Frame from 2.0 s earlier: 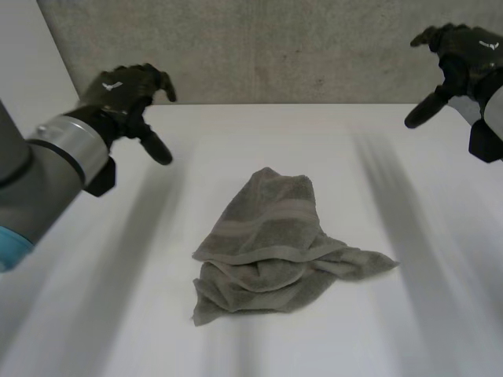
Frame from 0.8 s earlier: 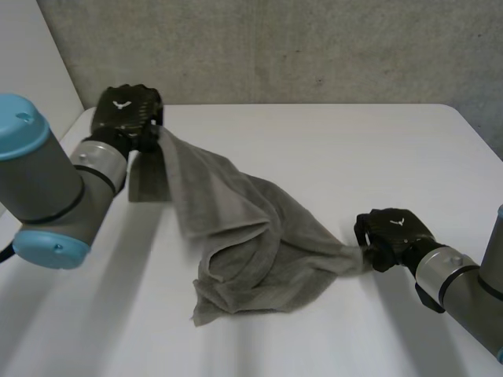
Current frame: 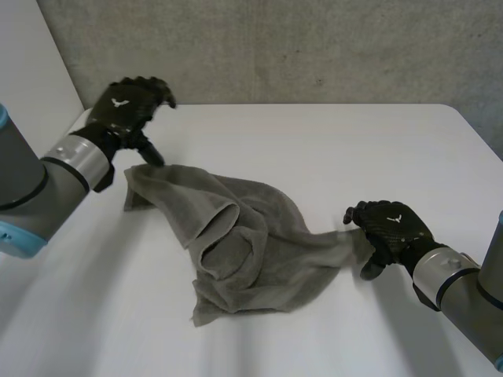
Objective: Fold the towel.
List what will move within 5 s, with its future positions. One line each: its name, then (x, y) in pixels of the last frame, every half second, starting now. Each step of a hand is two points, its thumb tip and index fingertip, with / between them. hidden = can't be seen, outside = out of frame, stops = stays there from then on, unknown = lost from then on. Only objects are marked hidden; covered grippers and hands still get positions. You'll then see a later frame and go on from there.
gray towel: (244, 240) (245, 240) (245, 241) (241, 237) (261, 214) (286, 213) (288, 213) (286, 211) (279, 208) (270, 204) (261, 200)
left robot hand: (160, 163)/(174, 105) (212, 242)/(244, 194) (197, 193)/(211, 165) (158, 160)/(164, 144) (147, 153)/(153, 140) (189, 179)/(198, 162) (191, 170)/(201, 154) (180, 151)/(190, 137) (170, 139)/(180, 125) (159, 132)/(171, 118) (149, 125)/(161, 111)
right robot hand: (365, 276)/(346, 221) (364, 282)/(340, 215) (339, 288)/(308, 216) (269, 322)/(243, 274) (299, 252)/(283, 227) (353, 216)/(319, 193) (355, 243)/(322, 208) (345, 283)/(319, 232) (339, 285)/(316, 233) (334, 261)/(315, 220) (330, 238)/(313, 207)

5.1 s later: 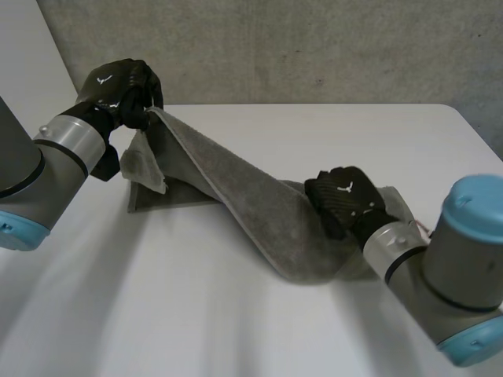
gray towel: (259, 200) (266, 200) (263, 193) (260, 187) (265, 155) (273, 106) (275, 106) (272, 137) (268, 169) (267, 182) (266, 182)
left robot hand: (147, 123)/(160, 109) (152, 124)/(164, 111) (147, 119)/(160, 106) (142, 113)/(155, 100) outside outside outside outside (165, 188)/(170, 177) (165, 190)/(169, 180) (163, 196)/(167, 184)
right robot hand: (329, 233)/(313, 204) (292, 283)/(272, 221) (302, 242)/(288, 197) (313, 202)/(303, 174) outside outside outside outside (370, 271)/(350, 221) (370, 254)/(356, 212) (389, 228)/(389, 197)

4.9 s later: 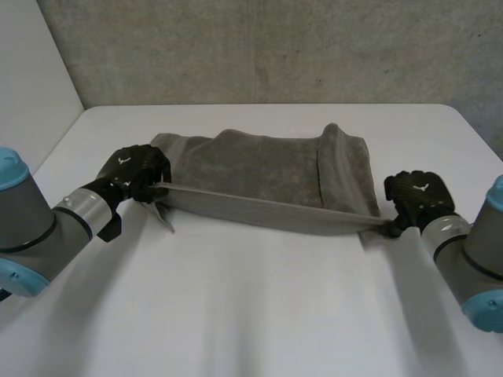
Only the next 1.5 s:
left robot hand: (163, 192)/(167, 181) (160, 208)/(164, 192) (162, 219)/(167, 206) (149, 220)/(147, 203)
right robot hand: (387, 232)/(389, 197) (393, 215)/(391, 199) (403, 203)/(399, 187) (424, 177)/(422, 163)

